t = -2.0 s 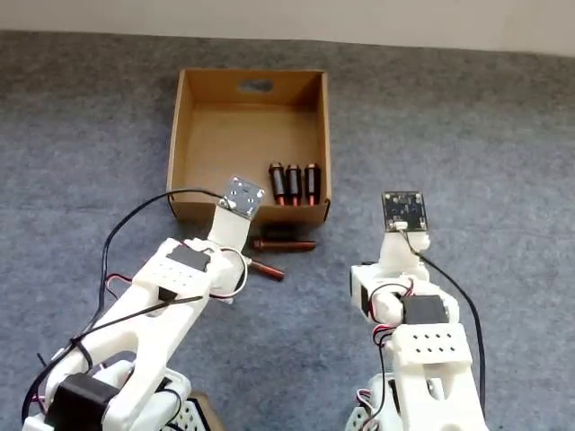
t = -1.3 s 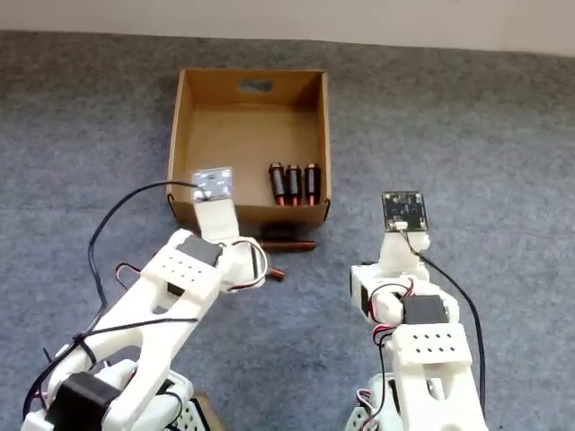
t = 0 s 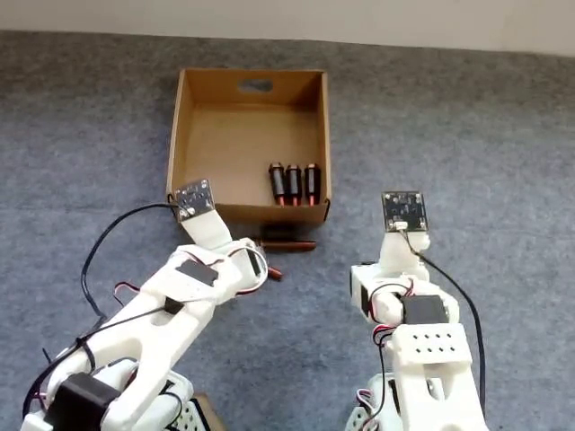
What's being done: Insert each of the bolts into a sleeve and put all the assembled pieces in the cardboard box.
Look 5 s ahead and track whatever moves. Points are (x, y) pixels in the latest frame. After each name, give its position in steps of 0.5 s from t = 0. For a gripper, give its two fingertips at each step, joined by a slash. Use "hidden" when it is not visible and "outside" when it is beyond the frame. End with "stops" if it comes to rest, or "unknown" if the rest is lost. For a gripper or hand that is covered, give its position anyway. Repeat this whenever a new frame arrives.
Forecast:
copper bolt: (254, 264) (243, 269) hidden (240, 275) (234, 277) (227, 281) (234, 292) (235, 293) (234, 291) (237, 291) (238, 285)
left gripper: (234, 272)/(252, 257) (234, 269)/(247, 261) (226, 273)/(249, 267) (217, 272)/(250, 256) (215, 272)/(242, 258) (214, 273)/(232, 266) (226, 280)/(240, 279) (226, 283)/(243, 282) (227, 281)/(243, 281) (229, 280)/(243, 279) (231, 273)/(244, 272)
right gripper: (370, 277)/(388, 276) (370, 277)/(388, 276) (370, 277)/(388, 276) (370, 277)/(388, 276) (370, 277)/(388, 276) (370, 277)/(388, 276) (370, 277)/(388, 276) (370, 277)/(388, 276) (370, 277)/(388, 276) (370, 277)/(388, 276) (366, 255)/(388, 255)

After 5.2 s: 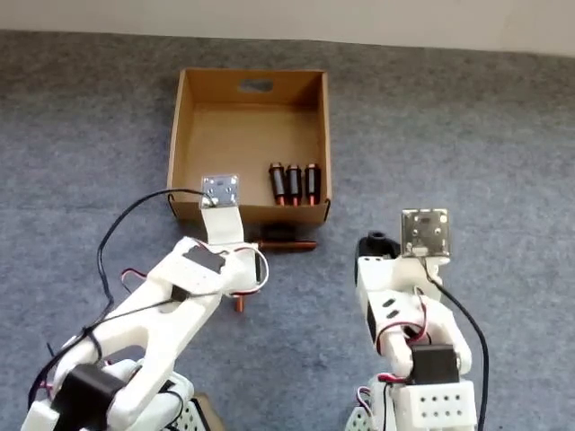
copper bolt: (238, 281) (270, 232) (305, 189) (345, 176) (359, 166) (360, 170) (358, 179) (350, 194) (339, 206) (341, 207) (346, 211)
black sleeve: (376, 248) (362, 228) (350, 213) (350, 213) hidden hidden hidden hidden (341, 218) hidden hidden
left gripper: (231, 268)/(244, 268) (259, 219)/(275, 218) (292, 174)/(309, 174) (336, 158)/(353, 160) (354, 146)/(371, 150) (355, 150)/(372, 154) (354, 160)/(371, 165) (345, 176)/(362, 181) (332, 187)/(349, 193) (334, 191)/(351, 196) (333, 195)/(353, 204)
right gripper: (363, 241)/(388, 241) (349, 221)/(374, 220) (338, 205)/(363, 203) (338, 205)/(363, 203) (339, 205)/(364, 203) (338, 205)/(363, 204) (338, 206)/(363, 204) (336, 206)/(360, 205) (330, 208)/(354, 205) (331, 208)/(355, 206) (335, 207)/(359, 205)

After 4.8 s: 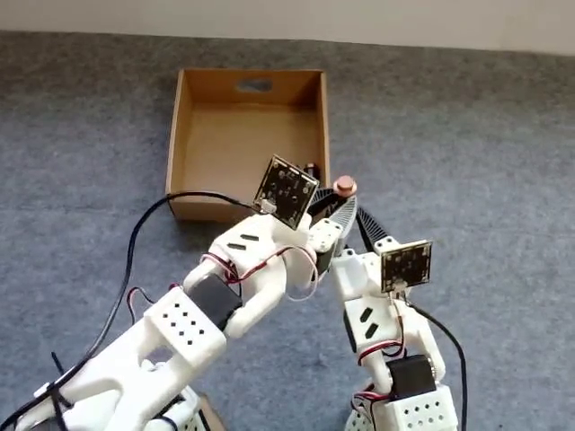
copper bolt: (344, 207) (349, 218) (349, 218) (351, 217) (332, 177) (301, 155) (270, 163) (260, 171) (260, 176) (263, 179) (266, 180)
black sleeve: hidden (349, 215) (349, 215) (351, 213) (331, 173) (299, 151) (268, 158) (258, 165) (257, 170) (258, 172) hidden
left gripper: (338, 192)/(355, 198) (325, 198)/(351, 213) (221, 218)/(241, 221) (180, 236)/(196, 237) (180, 246)/(196, 248) stops
right gripper: (333, 208)/(357, 207) (337, 206)/(362, 203) (337, 206)/(362, 203) (339, 203)/(364, 201) (316, 166)/(345, 163) (285, 149)/(311, 145) (259, 160)/(279, 156) (250, 168)/(268, 164) (249, 172)/(268, 168) (253, 171)/(274, 167) (279, 162)/(300, 158)

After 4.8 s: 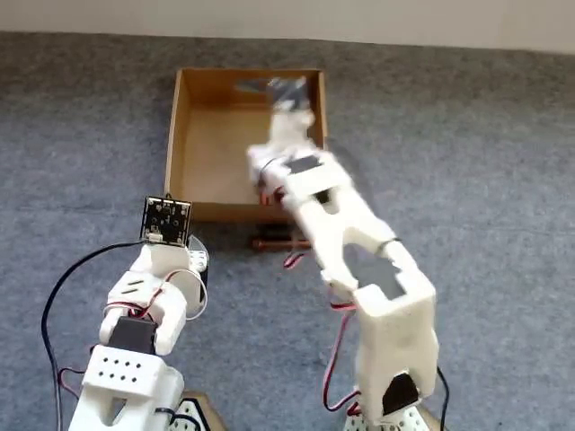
copper bolt: (284, 245) (284, 245) (284, 245) hidden hidden hidden hidden (278, 242) (276, 246) (273, 251) (273, 251)
right gripper: (260, 165)/(281, 161) (307, 156)/(329, 154) (292, 241)/(314, 234) (271, 254)/(293, 247) (265, 240)/(288, 233) (267, 237)/(290, 233) (266, 241)/(290, 236) (270, 239)/(292, 236) (269, 245)/(291, 240) (268, 252)/(289, 245) (267, 251)/(287, 236)

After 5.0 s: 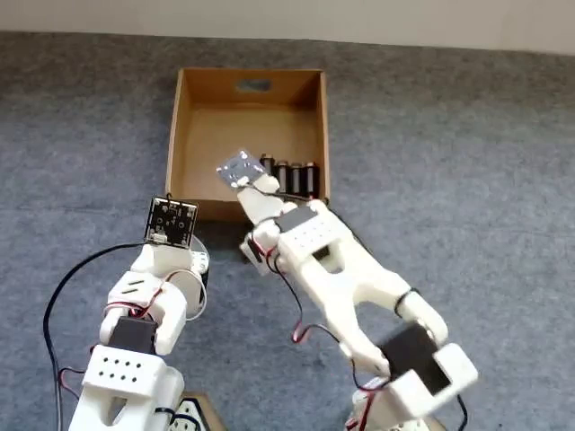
copper bolt: (273, 251) hidden (270, 280) stops
right gripper: (267, 251)/(287, 236) (266, 247)/(283, 233) (277, 249)/(292, 239) (324, 263)/(341, 257) (389, 292)/(406, 293) (395, 299)/(413, 297) (396, 302)/(420, 296) (399, 303)/(424, 297) (397, 308)/(421, 303) (397, 306)/(418, 302) (383, 305)/(401, 300)

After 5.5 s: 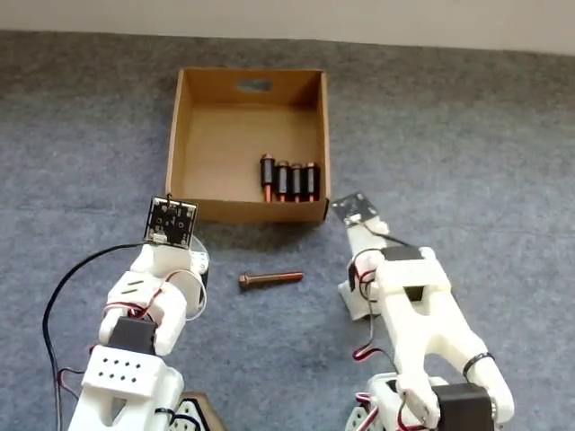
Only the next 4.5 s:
left gripper: (181, 248)/(197, 251) (181, 248)/(197, 251) (181, 247)/(198, 251) (181, 247)/(200, 251) (184, 249)/(207, 256) (211, 264)/(231, 273) (235, 280)/(258, 284) (230, 279)/(250, 281) (233, 275)/(251, 278) (231, 271)/(248, 273)
right gripper: (360, 304)/(376, 297) (360, 304)/(376, 297) (362, 287)/(379, 282) (363, 270)/(381, 267) (366, 254)/(384, 253) (362, 262)/(380, 261) stops

